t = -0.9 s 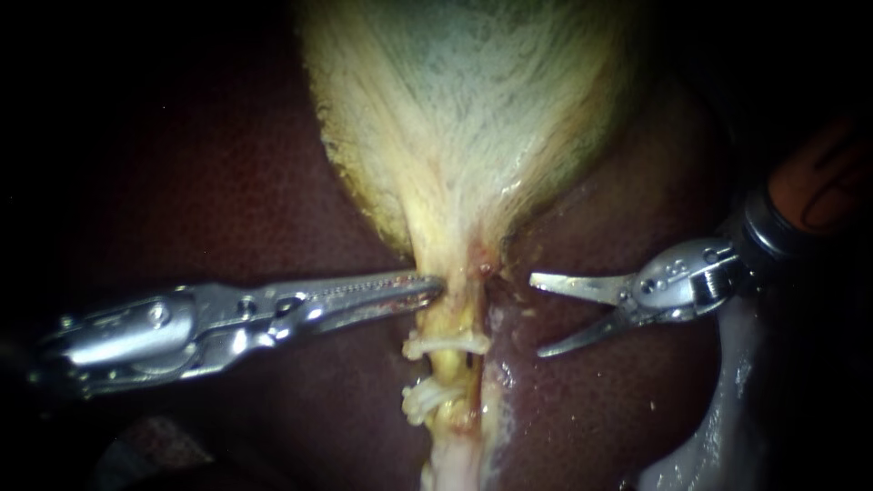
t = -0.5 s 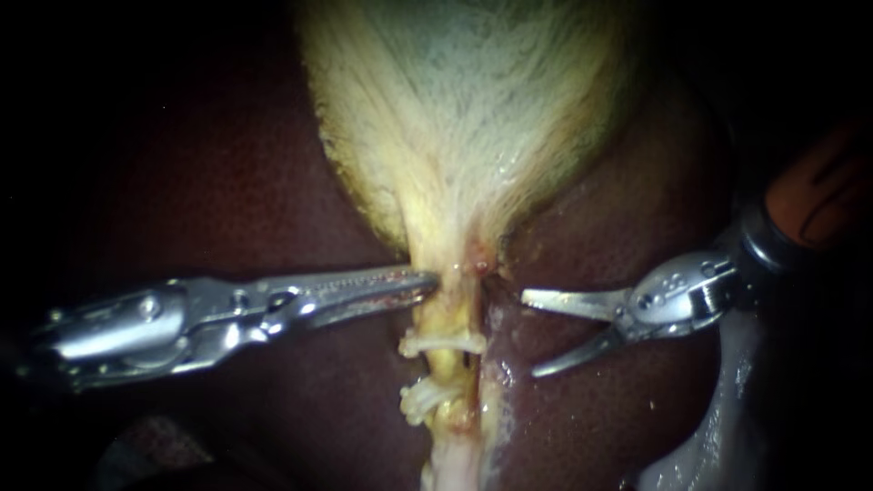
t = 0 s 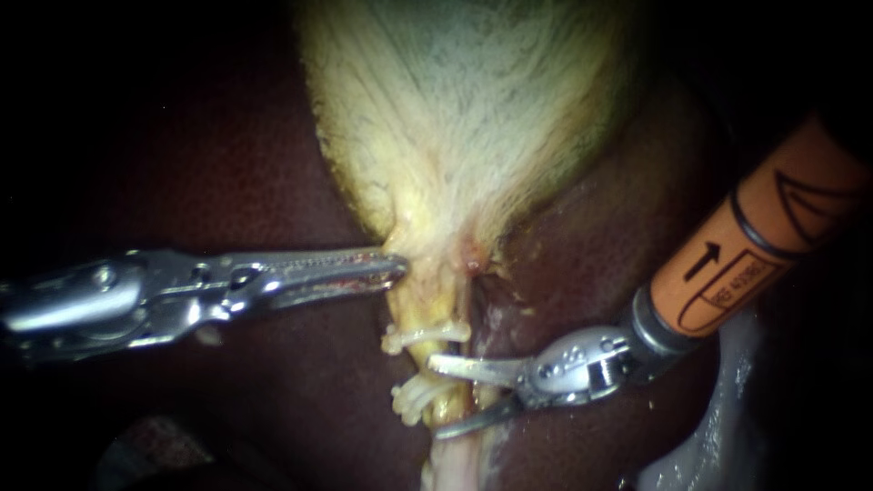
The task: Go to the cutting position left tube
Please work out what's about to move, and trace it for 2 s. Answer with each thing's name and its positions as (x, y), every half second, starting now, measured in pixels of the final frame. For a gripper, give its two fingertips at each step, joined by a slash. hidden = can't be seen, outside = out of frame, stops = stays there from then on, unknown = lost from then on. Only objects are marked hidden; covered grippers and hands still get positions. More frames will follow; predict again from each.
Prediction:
yellowish duct with white clips: (434, 353) (430, 360) (424, 364) stops
left gripper: (408, 262)/(404, 273) (404, 277)/(400, 286) (405, 278)/(401, 287) stops
right gripper: (430, 361)/(436, 434) (442, 340)/(453, 409) (404, 362)/(415, 432) (372, 370)/(380, 438) (359, 361)/(363, 426)

